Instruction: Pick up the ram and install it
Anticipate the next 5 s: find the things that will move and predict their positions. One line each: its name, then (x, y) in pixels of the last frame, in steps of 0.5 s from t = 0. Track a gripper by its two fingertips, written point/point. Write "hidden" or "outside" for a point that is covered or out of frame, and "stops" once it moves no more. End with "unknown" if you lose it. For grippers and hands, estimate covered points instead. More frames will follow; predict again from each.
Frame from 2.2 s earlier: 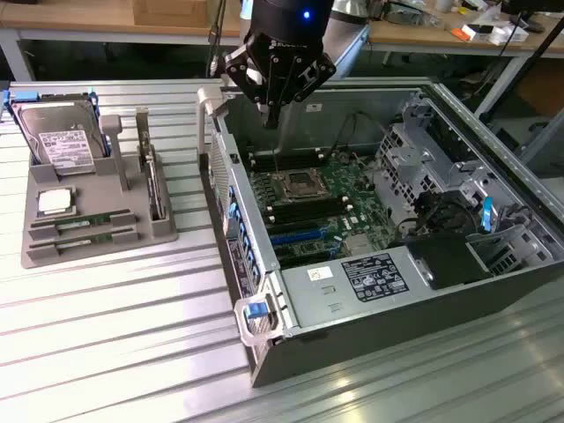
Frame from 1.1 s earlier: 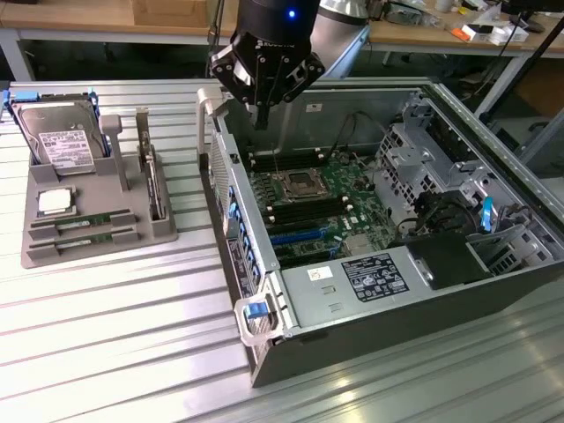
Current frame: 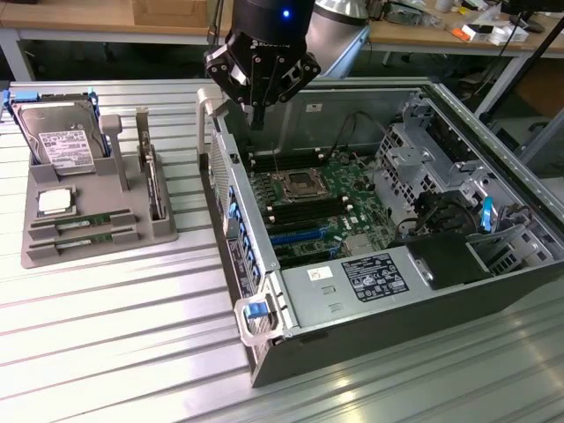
gripper: (257, 126)/(257, 126) (257, 126)/(256, 126) (255, 127)/(254, 127) (251, 127)/(251, 127) (248, 127)/(248, 127) (242, 127)/(241, 127) (233, 128)/(233, 128) (226, 128)/(226, 128) (221, 129)/(221, 129) (214, 129)/(213, 129) (209, 129)/(208, 129)

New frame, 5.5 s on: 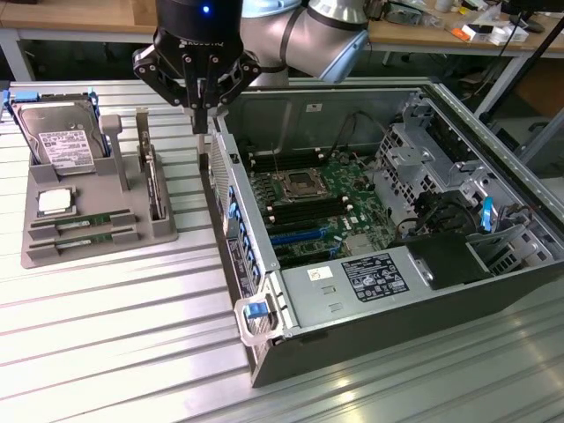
gripper: (203, 130)/(202, 130) (196, 130)/(195, 130) (188, 131)/(188, 131) (181, 131)/(181, 131) (172, 132)/(172, 132) (165, 132)/(164, 132) (158, 133)/(157, 133) (151, 133)/(151, 133) (145, 134)/(145, 134) (139, 134)/(138, 134) (131, 134)/(130, 134)

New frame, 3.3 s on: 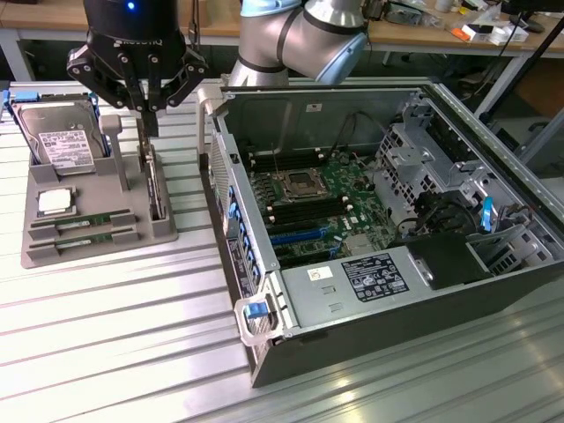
gripper: (154, 133)/(153, 133) (148, 133)/(148, 133) (142, 134)/(141, 134) (135, 134)/(134, 134) (128, 135)/(127, 135) (121, 135)/(120, 135) (112, 136)/(111, 136) (104, 136)/(103, 136) stops

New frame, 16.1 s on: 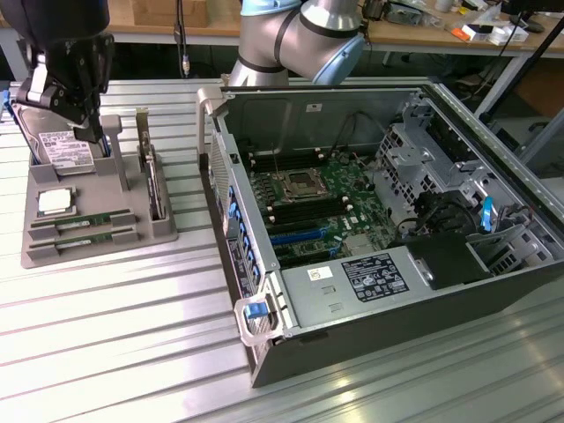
gripper: (92, 137)/(92, 138) (91, 138)/(91, 138) (90, 138)/(90, 139) (90, 139)/(90, 139) (90, 139)/(90, 139) (90, 132)/(90, 146) (91, 134)/(90, 150) (93, 141)/(93, 157) (94, 145)/(94, 162) (95, 148)/(95, 165) (96, 151)/(96, 167)

